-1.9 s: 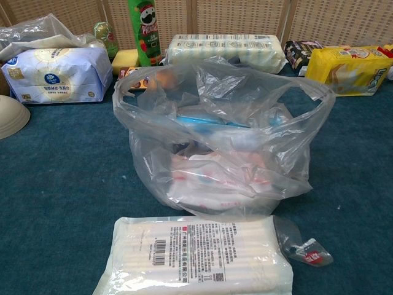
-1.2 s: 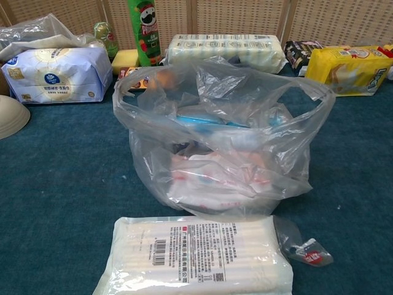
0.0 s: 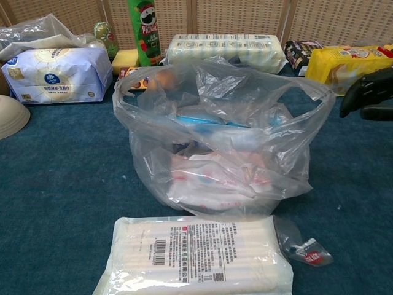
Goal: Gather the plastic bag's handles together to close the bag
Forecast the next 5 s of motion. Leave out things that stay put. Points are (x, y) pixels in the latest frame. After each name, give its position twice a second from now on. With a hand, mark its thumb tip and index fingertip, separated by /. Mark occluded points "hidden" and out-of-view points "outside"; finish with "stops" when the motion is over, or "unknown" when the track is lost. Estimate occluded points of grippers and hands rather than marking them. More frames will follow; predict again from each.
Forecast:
translucent plastic bag with groceries: (222, 136) (219, 136) (217, 135) (219, 127) (223, 114) (230, 103) (234, 102) (233, 104) (232, 104) (233, 104) (237, 104)
left robot hand: outside outside outside outside outside outside outside (1, 77)/(47, 31) (77, 82)/(119, 28) (131, 74)/(181, 28) (161, 43)/(182, 22)
right robot hand: (362, 113)/(341, 116) (307, 92)/(290, 107) (297, 34)/(265, 79) (300, 2)/(256, 30) outside outside outside outside outside outside outside

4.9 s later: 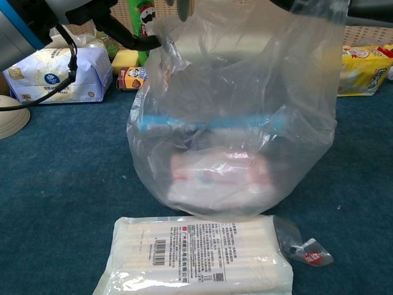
translucent plastic bag with groceries: (237, 104) (238, 104) (237, 102) (236, 100) (237, 98) (237, 98) (237, 100) (235, 100) (233, 100) (228, 101) (227, 102)
left robot hand: (160, 41)/(184, 20) (165, 48)/(177, 31) (164, 20)/(175, 12) (163, 2)/(174, 1) outside outside outside outside outside outside outside
right robot hand: outside outside outside outside (303, 0)/(252, 0) (287, 0)/(235, 0) (278, 0)/(225, 0) (275, 0)/(224, 0) (264, 0)/(212, 0) (239, 0)/(189, 0) (230, 0)/(181, 0)

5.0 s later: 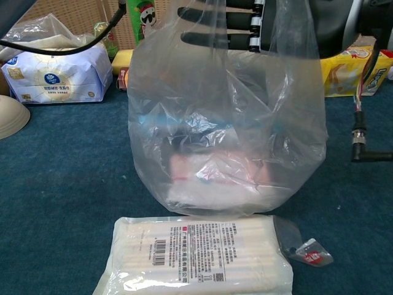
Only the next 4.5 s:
translucent plastic bag with groceries: (227, 102) (230, 102) (227, 101) (227, 101) (226, 100) (225, 100) (222, 99) (225, 96) (230, 90) (238, 80)
right robot hand: (230, 0)/(181, 0) (227, 0)/(178, 0) (221, 0)/(172, 0) (226, 0)/(178, 0) (222, 0)/(176, 0) (219, 0)/(176, 0) outside outside outside outside

